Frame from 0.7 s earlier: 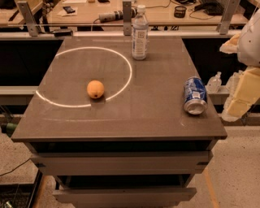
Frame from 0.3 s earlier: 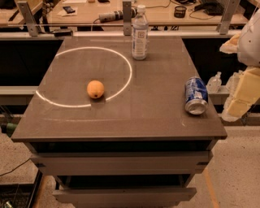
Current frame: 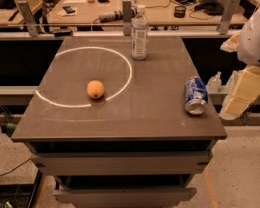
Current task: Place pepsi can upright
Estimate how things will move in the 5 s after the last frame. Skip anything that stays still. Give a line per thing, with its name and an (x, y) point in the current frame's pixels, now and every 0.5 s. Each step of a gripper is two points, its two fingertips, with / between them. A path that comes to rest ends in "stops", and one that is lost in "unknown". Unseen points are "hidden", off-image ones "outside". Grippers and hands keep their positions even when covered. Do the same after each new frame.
blue Pepsi can: (196, 95) (196, 95) (196, 95) (196, 95) (196, 95) (196, 95) (196, 95) (196, 95) (196, 95) (198, 95) (203, 85)
robot gripper with yellow fingers: (225, 117)/(222, 48) (215, 106)/(231, 52) (203, 94)/(237, 59) (192, 81)/(240, 68) (186, 76)/(239, 74) (180, 76)/(235, 79) (173, 80)/(229, 83) (168, 84)/(223, 88) (170, 91)/(220, 95) (178, 99)/(216, 101) (187, 92)/(216, 90)

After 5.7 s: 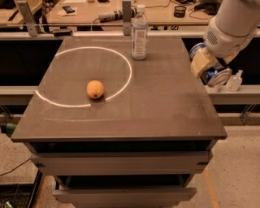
blue Pepsi can: (210, 65) (227, 65) (238, 65) (246, 38) (236, 27) (216, 24) (205, 25) (193, 49) (180, 76) (172, 85) (171, 90)
robot gripper with yellow fingers: (195, 75)/(219, 67) (210, 77)/(227, 67) (219, 75)/(233, 64) (227, 45)/(239, 36) (218, 35)/(229, 25) (201, 35)/(212, 23) (191, 37)/(202, 24) (178, 58)/(190, 45) (166, 84)/(178, 71) (159, 93)/(171, 80) (158, 97)/(171, 84)

